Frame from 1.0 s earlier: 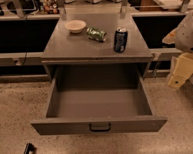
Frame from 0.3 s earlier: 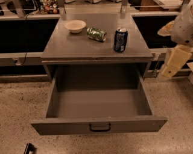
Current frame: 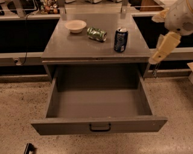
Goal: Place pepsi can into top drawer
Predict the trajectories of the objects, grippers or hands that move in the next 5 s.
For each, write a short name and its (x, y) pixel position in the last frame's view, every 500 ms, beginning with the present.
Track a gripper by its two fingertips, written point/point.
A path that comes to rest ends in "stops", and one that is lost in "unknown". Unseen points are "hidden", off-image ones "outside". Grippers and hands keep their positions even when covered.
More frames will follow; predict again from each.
blue pepsi can: (121, 40) (121, 40) (121, 40) (121, 40) (121, 40) (122, 40) (123, 41) (125, 44) (128, 52) (122, 61) (118, 74)
robot gripper: (151, 62)/(153, 19) (140, 44)/(146, 5) (128, 29)/(141, 1) (120, 31)/(136, 6) (117, 37)/(131, 15) (118, 38)/(129, 21) (119, 39)/(127, 26) (120, 43)/(126, 32) (123, 52)/(128, 39) (118, 62)/(123, 50) (114, 76)/(118, 63)

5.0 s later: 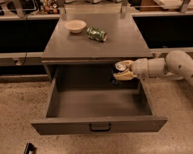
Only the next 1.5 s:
blue pepsi can: (118, 74) (121, 83) (121, 88) (121, 90)
robot gripper: (114, 76)/(118, 63) (117, 85)/(120, 72) (119, 95)/(120, 74) (121, 102)/(119, 73)

